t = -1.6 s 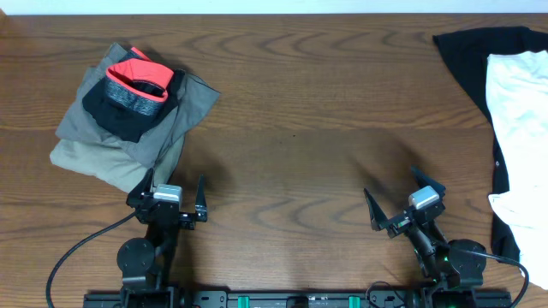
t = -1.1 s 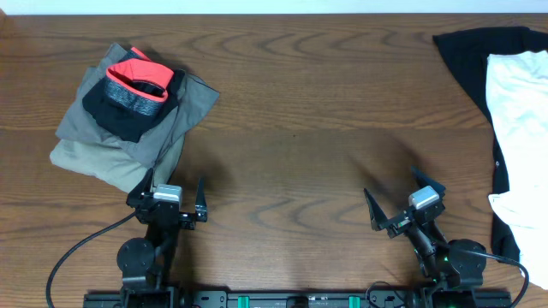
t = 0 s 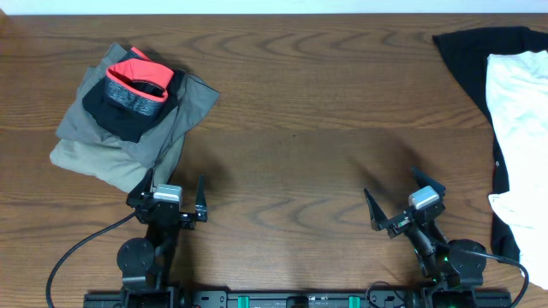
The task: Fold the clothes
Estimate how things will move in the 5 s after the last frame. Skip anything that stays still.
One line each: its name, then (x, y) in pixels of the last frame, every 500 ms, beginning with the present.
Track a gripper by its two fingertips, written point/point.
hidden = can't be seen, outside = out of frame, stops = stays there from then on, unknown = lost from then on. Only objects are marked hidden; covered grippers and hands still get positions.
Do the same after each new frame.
white t-shirt: (523, 152) (523, 152) (523, 152) (523, 152) (523, 152) (523, 152) (523, 152) (523, 151) (523, 151) (520, 145) (449, 137)
black garment: (507, 120) (507, 120) (507, 120) (507, 120) (507, 120) (507, 120) (507, 120) (507, 120) (507, 120) (504, 116) (454, 94)
robot's left gripper: (152, 172)/(199, 180) (166, 171)/(211, 185) (168, 164)/(212, 178) (174, 108)/(215, 116) (181, 110)/(220, 117) (200, 127)/(239, 136) stops
robot's right gripper: (365, 189)/(407, 168) (366, 188)/(409, 166) (371, 179)/(411, 163) (370, 136)/(409, 130) (368, 125)/(404, 128) (480, 104)/(513, 125) (497, 147)/(513, 161) (506, 142)/(522, 156) (511, 143)/(519, 150) (512, 140)/(512, 140) (457, 71)/(457, 71)

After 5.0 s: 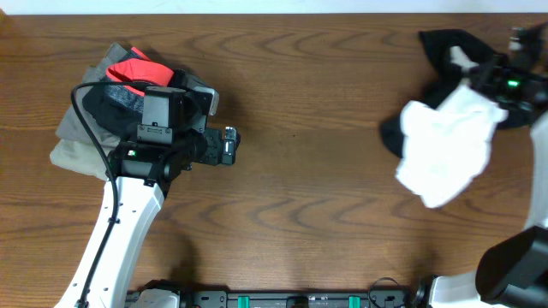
white t-shirt: (449, 137) (390, 142) (454, 145) (522, 169) (497, 144) (497, 144) (497, 144) (460, 125) (421, 119) (402, 119) (359, 126)
black garment: (454, 94) (394, 101) (456, 86) (522, 118) hidden hidden hidden (529, 141) (527, 134) (525, 130) (525, 130)
robot's left gripper: (199, 129)/(239, 138) (199, 129)/(239, 138) (199, 127)/(239, 137) (199, 122)/(239, 131) (199, 126)/(239, 135) (199, 126)/(239, 136) (199, 126)/(239, 135) (198, 125)/(238, 135) (195, 125)/(235, 134) (205, 123)/(244, 134) (242, 108)/(274, 124)
robot's right gripper: (457, 71)/(457, 71) (391, 74)/(391, 74) outside outside (441, 81)/(470, 93) (471, 143)/(495, 166) (466, 142)/(466, 142) (370, 69)/(370, 69) (294, 101)/(294, 101) (288, 96)/(288, 95) (280, 87)/(280, 87)

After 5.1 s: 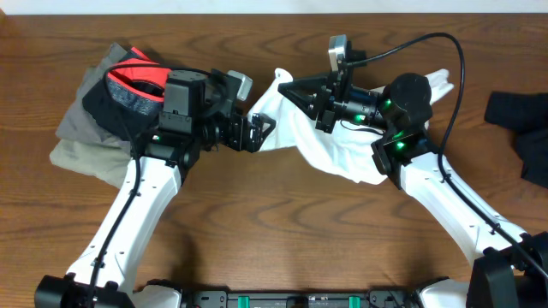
white t-shirt: (349, 128) (349, 135) (347, 132) (329, 119) (324, 115) (320, 119) (315, 124) (329, 130) (341, 132) (339, 128) (334, 127)
robot's left gripper: (246, 110)/(274, 124) (258, 117)/(259, 118) (247, 98)/(248, 98) (243, 59)/(244, 60) (264, 56)/(265, 57) (246, 42)/(247, 43) (239, 52)/(240, 53) (219, 72)/(220, 72) (247, 70)/(248, 71) (250, 77)/(251, 77) (249, 77)/(251, 78)
robot's right gripper: (280, 89)/(280, 88) (327, 80)/(329, 80) (357, 139)/(370, 142) (319, 172)/(328, 167) (301, 168)/(320, 153) (330, 155)/(330, 155) (385, 107)/(385, 107) (413, 101)/(413, 101) (388, 88)/(389, 88) (379, 121)/(396, 124) (336, 153)/(353, 153)

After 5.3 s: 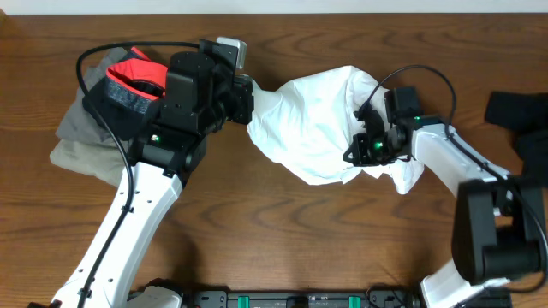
white t-shirt: (330, 127) (359, 120) (417, 125) (462, 131) (416, 110) (381, 93) (378, 93) (378, 87) (374, 87) (366, 104) (374, 110)
robot's left gripper: (249, 78)/(250, 78) (231, 70)/(232, 70) (201, 116)/(202, 117) (211, 103)/(256, 138) (283, 91)/(320, 119) (317, 109)/(345, 141) (326, 117)/(354, 152) (313, 114)/(344, 144) (321, 115)/(326, 119) (288, 103)/(289, 104) (237, 91)/(238, 92)
robot's right gripper: (345, 157)/(345, 157) (435, 73)/(435, 73) (538, 41)/(538, 41) (541, 38)/(541, 38) outside outside outside outside outside outside (470, 42)/(470, 42)

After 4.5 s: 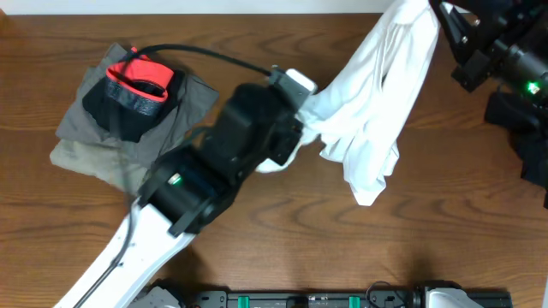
white t-shirt: (366, 104) (374, 110) (419, 120) (467, 117) (396, 94) (391, 92) (385, 84) (390, 80) (399, 76) (404, 73) (404, 75)
robot's left gripper: (288, 103)/(289, 104) (237, 91)/(238, 92) (175, 64)/(177, 65) (250, 79)/(284, 104) (295, 93)/(327, 121) (315, 102)/(343, 129) (326, 104)/(353, 131) (330, 113)/(355, 143) (333, 108)/(359, 144) (350, 100)/(374, 132) (339, 87)/(351, 97)
robot's right gripper: outside (470, 42)/(470, 42) (546, 41)/(546, 41) (497, 30)/(497, 30) outside outside outside outside outside outside outside

